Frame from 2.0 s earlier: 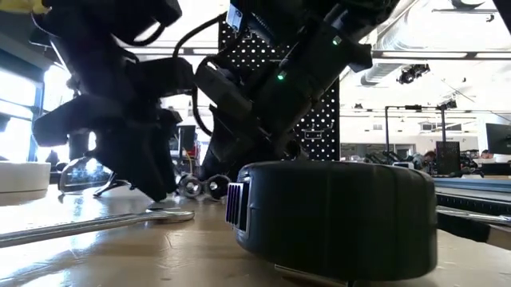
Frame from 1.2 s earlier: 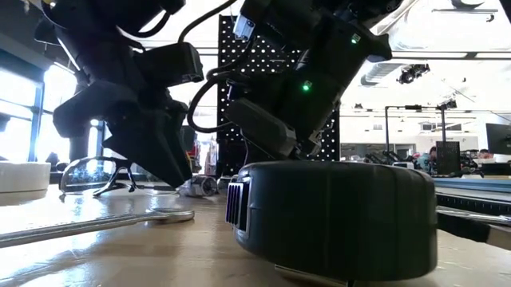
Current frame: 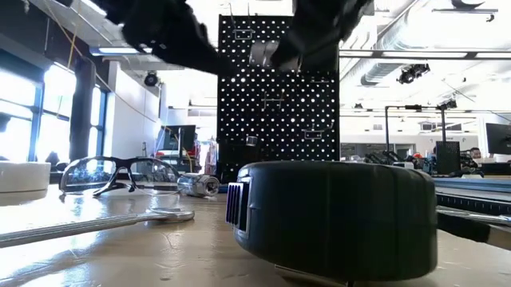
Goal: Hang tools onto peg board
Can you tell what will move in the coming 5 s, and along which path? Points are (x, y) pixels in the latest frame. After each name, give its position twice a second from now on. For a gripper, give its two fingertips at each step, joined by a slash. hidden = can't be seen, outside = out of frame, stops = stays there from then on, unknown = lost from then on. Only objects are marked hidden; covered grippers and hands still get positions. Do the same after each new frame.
small chrome socket: (274, 56) hidden hidden hidden hidden hidden hidden hidden (248, 7) (244, 71) (242, 101)
left gripper: (230, 77)/(236, 72) outside outside outside outside outside outside outside outside (244, 78)/(249, 73) (242, 94)/(248, 89)
right gripper: (272, 65)/(280, 55) outside outside outside outside outside outside outside outside (370, 11)/(366, 6) (378, 20)/(374, 14)

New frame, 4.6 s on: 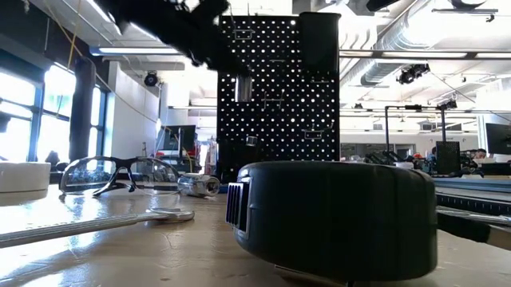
small chrome socket: (244, 87) (241, 105) (239, 123) (238, 134) (239, 142) stops
left gripper: (244, 78)/(249, 73) (241, 97)/(247, 93) (239, 117)/(246, 113) (238, 130)/(245, 126) (239, 139)/(246, 136) (240, 143)/(247, 140) (238, 143)/(247, 140) (233, 144)/(246, 140) (216, 146)/(231, 139) (199, 148)/(216, 138) (186, 172)/(203, 163)
right gripper: (370, 11)/(366, 6) (379, 22)/(375, 17) (388, 33)/(384, 28) (392, 37)/(388, 31) (391, 35)/(387, 30) (390, 34)/(386, 30) (390, 34)/(386, 30) (390, 33)/(386, 29) (368, 45)/(363, 38) (346, 56)/(340, 46) (330, 72)/(323, 62)

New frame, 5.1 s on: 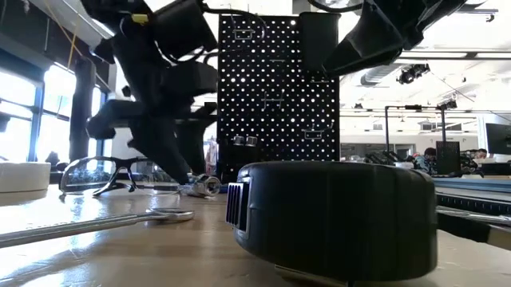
large chrome socket: (200, 185) (213, 183) (256, 138) hidden hidden hidden hidden hidden hidden hidden hidden
left gripper: (184, 184)/(200, 175) (207, 193)/(221, 182) (249, 150)/(258, 138) outside outside outside outside outside (280, 2)/(284, 0) (283, 4)/(288, 0) (283, 4)/(288, 0)
right gripper: (328, 77)/(322, 67) (328, 107)/(321, 98) (333, 106)/(327, 97) outside outside outside outside outside outside outside outside

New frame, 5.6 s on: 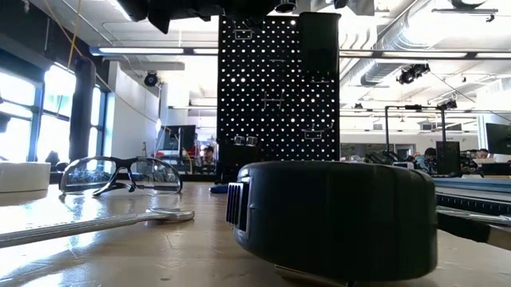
left gripper: (279, 2)/(287, 0) (279, 5)/(287, 0) (279, 2)/(287, 0) (278, 0)/(286, 0) (275, 0)/(284, 0) (269, 0)/(278, 0) outside outside outside outside outside
right gripper: outside outside outside (291, 7)/(286, 1) (289, 4)/(284, 0) (287, 8)/(281, 2) (284, 10)/(278, 3) (280, 12)/(274, 5) (279, 14)/(274, 6) (281, 12)/(275, 5) (281, 10)/(276, 3)

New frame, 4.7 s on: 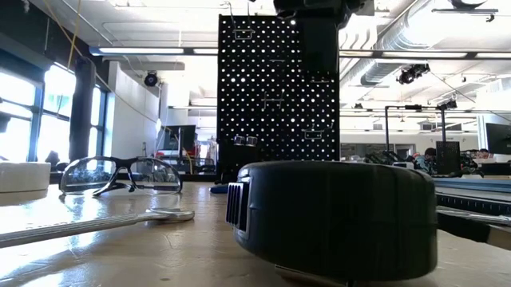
large chrome socket: (286, 5) (286, 3) (286, 2) hidden (255, 18) (234, 30) (231, 55) (227, 80) (235, 108) (236, 131) (235, 134)
left gripper: outside outside outside outside (251, 4)/(256, 0) (235, 20)/(240, 14) (231, 46)/(236, 41) (227, 73)/(232, 68) (236, 103)/(240, 98) (236, 125)/(241, 121) (236, 130)/(241, 126)
right gripper: (281, 11)/(275, 4) (282, 9)/(276, 3) (282, 7)/(276, 2) (282, 9)/(277, 2) outside (348, 2)/(344, 0) (350, 6)/(345, 2) (351, 10)/(347, 4) stops

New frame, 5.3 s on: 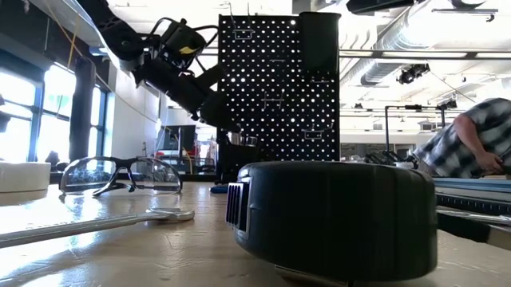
left gripper: (236, 132)/(241, 128) (235, 136)/(240, 132) (236, 151)/(243, 147) (238, 146)/(246, 141) (232, 122)/(240, 116) (208, 108)/(217, 104) (173, 126)/(186, 122) (162, 122)/(173, 118) (180, 100)/(185, 95) (187, 107)/(191, 101) (195, 125)/(199, 118)
right gripper: (351, 13)/(347, 6) (351, 13)/(347, 5) (351, 13)/(347, 5) (352, 13)/(347, 5) (353, 15)/(348, 8) (338, 39)/(333, 31) (298, 90)/(292, 82) (274, 127)/(267, 119) (295, 143)/(288, 135) (339, 164)/(326, 156) (365, 188)/(341, 181)

